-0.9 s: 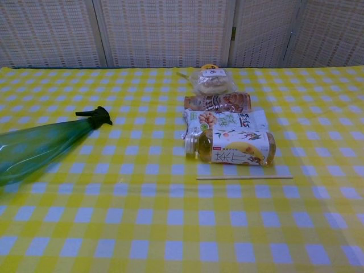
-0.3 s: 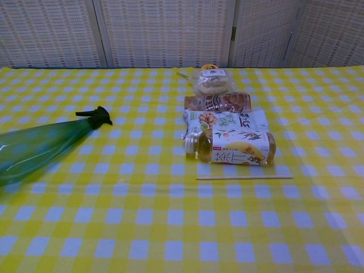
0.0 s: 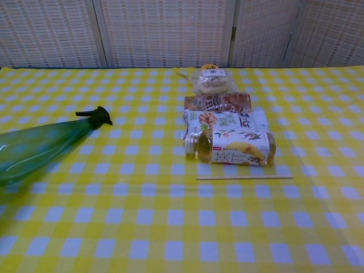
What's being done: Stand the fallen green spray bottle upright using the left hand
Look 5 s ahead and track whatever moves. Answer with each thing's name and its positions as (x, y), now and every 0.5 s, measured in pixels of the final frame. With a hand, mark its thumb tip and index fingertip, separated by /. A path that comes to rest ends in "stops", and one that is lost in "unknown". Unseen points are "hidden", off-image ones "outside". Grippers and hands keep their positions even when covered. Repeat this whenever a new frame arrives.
green spray bottle: (41, 147) (41, 147) (39, 142) (37, 129) (38, 124) (38, 125) (38, 125) (37, 125) (36, 121) (33, 112) (25, 96)
left five-fingered robot hand: outside (14, 177)/(24, 104) (0, 179)/(5, 105) outside outside (82, 133)/(90, 98) (78, 125)/(86, 95) (74, 127)/(80, 106) (71, 125)/(76, 110) (64, 115)/(69, 99) (49, 91)/(54, 73)

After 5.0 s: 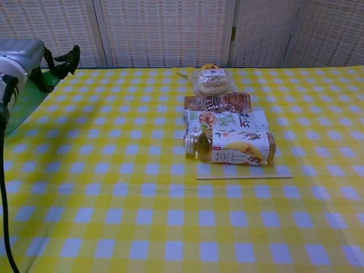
green spray bottle: (27, 97) (8, 80) (20, 100) (16, 98) stops

